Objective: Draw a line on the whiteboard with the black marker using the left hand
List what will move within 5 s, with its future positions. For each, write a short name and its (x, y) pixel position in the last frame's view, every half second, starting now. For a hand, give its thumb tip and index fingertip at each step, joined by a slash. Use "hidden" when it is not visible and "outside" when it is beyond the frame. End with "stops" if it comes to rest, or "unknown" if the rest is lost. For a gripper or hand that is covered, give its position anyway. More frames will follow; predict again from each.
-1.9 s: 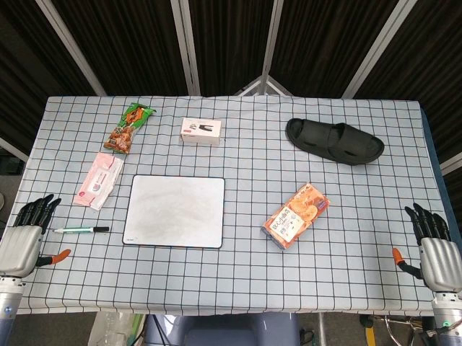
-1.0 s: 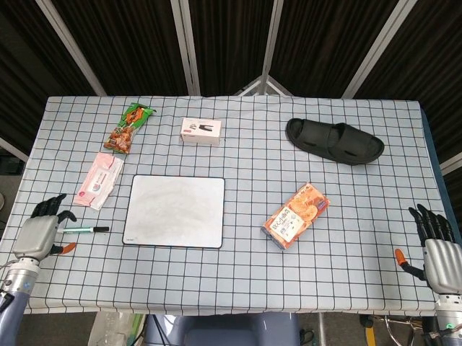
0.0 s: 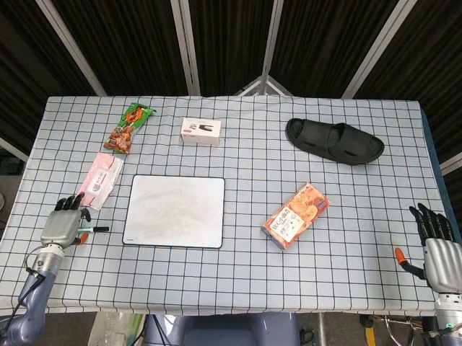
green and white marker with black cap: (82, 230) (82, 230) (83, 230) (94, 209) (140, 193) (179, 195) (196, 203) (199, 205) (189, 202) (165, 179) (173, 189)
left robot hand: (87, 234)/(89, 221) (91, 234)/(92, 223) (92, 233)/(92, 226) (106, 212)/(106, 205) (146, 196)/(145, 188) (181, 198)/(180, 190) (198, 205)/(197, 198) (202, 206)/(201, 199) (193, 204)/(193, 197) (168, 181)/(167, 174) (175, 191)/(174, 184)

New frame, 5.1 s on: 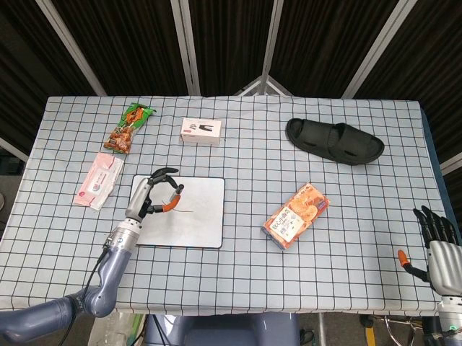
green and white marker with black cap: (176, 193) (182, 200) (185, 202) (186, 201) (187, 203) (181, 214) (167, 218) (143, 194) (115, 208) (109, 223) (109, 225)
left robot hand: (178, 195)/(178, 188) (185, 201)/(184, 195) (188, 203)/(187, 197) (189, 202)/(188, 196) (190, 205)/(189, 199) (183, 217)/(182, 210) (170, 221)/(168, 212) (147, 196)/(144, 189) (125, 213)/(126, 205) (114, 228)/(115, 217) (108, 231)/(108, 191)

